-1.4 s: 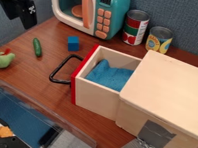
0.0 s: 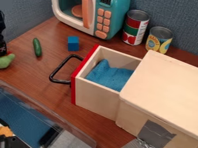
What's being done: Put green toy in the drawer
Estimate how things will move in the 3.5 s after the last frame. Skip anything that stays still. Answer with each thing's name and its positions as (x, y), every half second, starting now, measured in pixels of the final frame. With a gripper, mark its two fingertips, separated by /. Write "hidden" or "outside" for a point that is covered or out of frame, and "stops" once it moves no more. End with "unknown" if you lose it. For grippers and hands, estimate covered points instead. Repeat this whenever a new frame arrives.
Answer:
green plush toy: (4, 60) (2, 61) (2, 58) (23, 50) (56, 41) (93, 38) (118, 59) (116, 76)
black robot gripper: (3, 57)/(0, 53) outside outside outside outside (85, 31)/(79, 31) (115, 54)/(109, 56) (118, 67)/(107, 62)

